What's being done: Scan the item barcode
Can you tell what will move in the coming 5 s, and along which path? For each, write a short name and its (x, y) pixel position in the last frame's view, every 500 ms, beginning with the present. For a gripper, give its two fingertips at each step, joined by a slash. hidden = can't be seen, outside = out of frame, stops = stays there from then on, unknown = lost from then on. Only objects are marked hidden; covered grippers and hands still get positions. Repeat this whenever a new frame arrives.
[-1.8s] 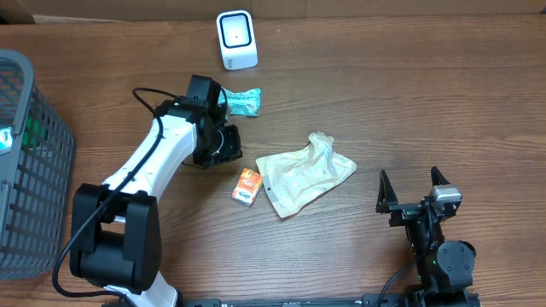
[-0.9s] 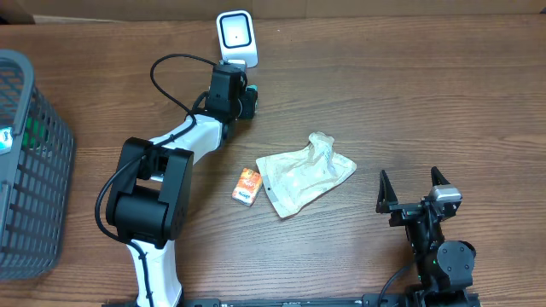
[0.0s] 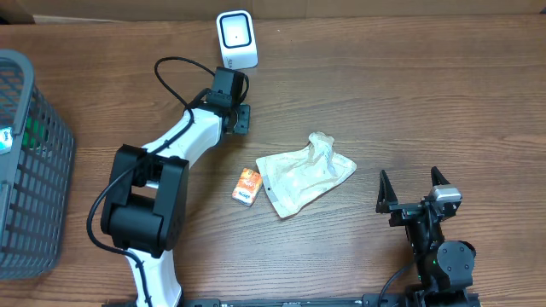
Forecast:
robot's left gripper: (224, 119)/(243, 121) (237, 149)/(260, 151) (223, 129)/(263, 132) (157, 116)/(205, 111) (13, 111)/(68, 81) outside outside outside outside outside outside/(3, 135)

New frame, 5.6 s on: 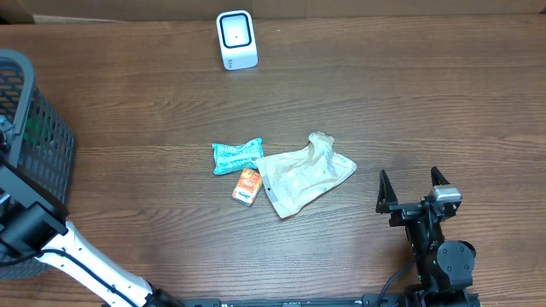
small teal tissue pack: hidden hidden hidden hidden hidden (43, 181) (44, 182) (43, 185) (24, 181) (1, 175) hidden
robot's left gripper: outside/(15, 139) (4, 148)/(5, 147) (15, 164)/(15, 164) (27, 181)/(28, 181) outside outside outside/(26, 162) (23, 194)/(52, 177) (37, 186)/(38, 186) outside (86, 123)/(86, 123)

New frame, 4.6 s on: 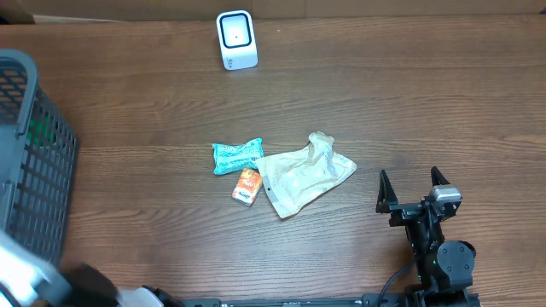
small teal tissue pack: hidden (185, 147) (200, 163) (201, 175) stops
robot's left gripper: outside (127, 127)/(127, 127) (198, 159)/(198, 159) (192, 167)/(214, 160) (165, 123)/(208, 115) outside/(30, 55) outside outside/(8, 109) (5, 140)/(37, 118) (19, 141)/(48, 122) (25, 152)/(49, 136)

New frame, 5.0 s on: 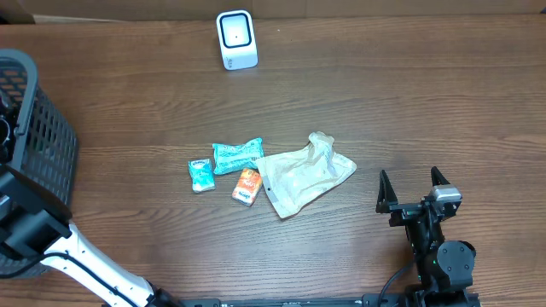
jar with green lid: (39, 138) hidden (12, 154) hidden hidden hidden hidden (158, 86) (186, 106) (198, 124) (198, 124)
robot's left gripper: (25, 152)/(49, 136) (10, 170)/(33, 153) outside/(28, 144) (7, 163)/(25, 148) outside/(10, 129) outside (44, 89)/(68, 76) (141, 85)/(165, 81) (170, 102)/(191, 100) (184, 119)/(204, 118) (180, 122)/(207, 120)

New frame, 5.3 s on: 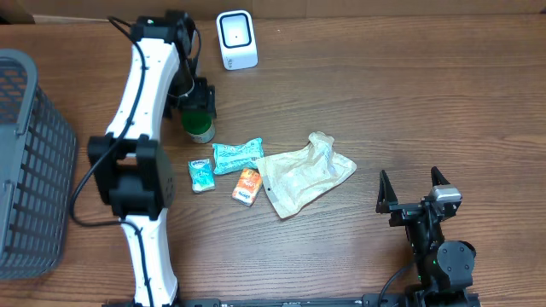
robot's left gripper: (174, 116)/(208, 114) (85, 98)/(142, 89) (69, 110)/(121, 98) (86, 110)/(135, 98) (123, 111)/(170, 104) (201, 97)/(246, 107) (225, 99)/(268, 108) (233, 104)/(275, 112) (240, 107)/(281, 114) (248, 104)/(284, 110) (272, 122)/(298, 127)
robot's right gripper: (383, 176)/(428, 171) (383, 176)/(428, 171) (383, 176)/(428, 171) (383, 176)/(428, 171) (383, 176)/(428, 171) (376, 179)/(421, 169) (378, 181)/(426, 164) (359, 155)/(400, 140) (350, 168)/(376, 162) (389, 159)/(413, 169) (387, 160)/(413, 171)

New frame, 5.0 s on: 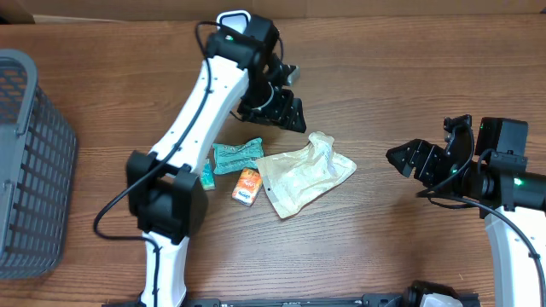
robot's left gripper: (272, 122)/(298, 127) (279, 139)/(301, 145) (282, 135)/(301, 141) (283, 139)/(298, 143) (284, 144)/(299, 148) (284, 145)/(299, 148) (284, 145)/(299, 149) (284, 145)/(299, 149) (267, 136)/(285, 137) (282, 140)/(282, 140) (298, 139)/(299, 139)
robot's right gripper: (387, 160)/(413, 171) (387, 159)/(414, 171) (381, 158)/(403, 171) (331, 183)/(345, 196) (315, 191)/(332, 209) (304, 184)/(319, 204) (305, 176)/(312, 185) (305, 178)/(305, 178) (347, 165)/(347, 165) (349, 157)/(354, 157) (335, 153)/(339, 154)

